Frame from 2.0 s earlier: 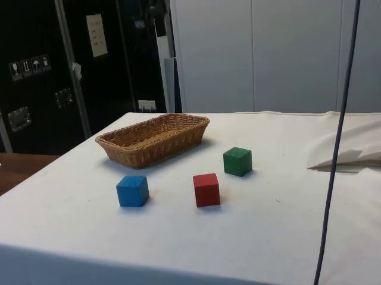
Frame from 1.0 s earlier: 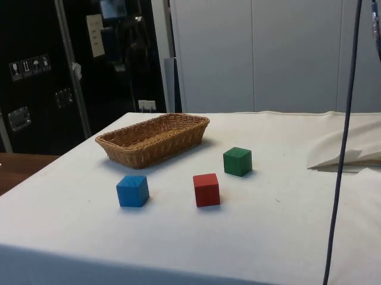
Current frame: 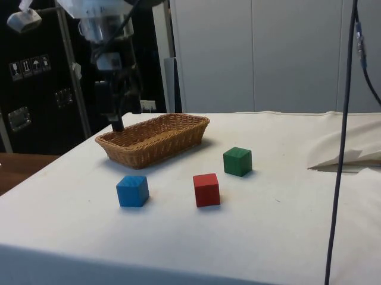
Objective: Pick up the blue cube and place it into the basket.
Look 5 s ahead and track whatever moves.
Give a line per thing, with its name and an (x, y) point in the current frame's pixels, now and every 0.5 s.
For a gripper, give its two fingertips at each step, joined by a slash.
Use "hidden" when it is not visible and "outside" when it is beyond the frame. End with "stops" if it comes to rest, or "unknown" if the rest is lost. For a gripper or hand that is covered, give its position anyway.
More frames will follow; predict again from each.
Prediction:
blue cube: (133, 191) (133, 191) (133, 191) (133, 191) (133, 191) (133, 191) (133, 191) (132, 191) (131, 190) (127, 177) (122, 160)
black robot gripper: (118, 130)/(136, 113) (114, 145)/(133, 127) (115, 165)/(133, 146) (119, 180)/(135, 160) (124, 194)/(138, 172) (127, 199)/(140, 178) (130, 202)/(140, 184) (131, 202)/(139, 185) (130, 200)/(138, 184) (126, 188)/(135, 172) (122, 171)/(130, 155)

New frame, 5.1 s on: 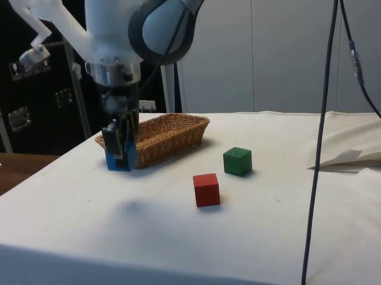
blue cube: (121, 156) (115, 131) (109, 107) (108, 89) (117, 85) (131, 87) (140, 90) (146, 104) (150, 121) (152, 129) (152, 131)
black robot gripper: (121, 167)/(129, 151) (114, 142)/(123, 127) (108, 118)/(117, 103) (107, 99)/(116, 85) (116, 94)/(125, 81) (129, 95)/(138, 83) (139, 98)/(147, 87) (145, 112)/(153, 101) (149, 128)/(156, 117) (150, 137)/(158, 126) (150, 138)/(158, 128)

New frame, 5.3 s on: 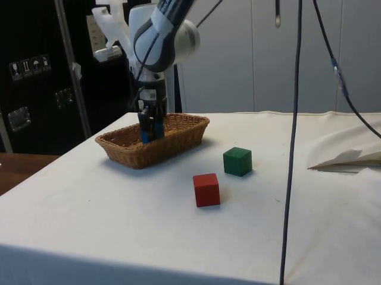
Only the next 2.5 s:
black robot gripper: (150, 140)/(158, 129) (149, 142)/(160, 130) (148, 142)/(162, 131) (145, 128)/(159, 117) (140, 111)/(155, 102) (136, 93)/(152, 83)

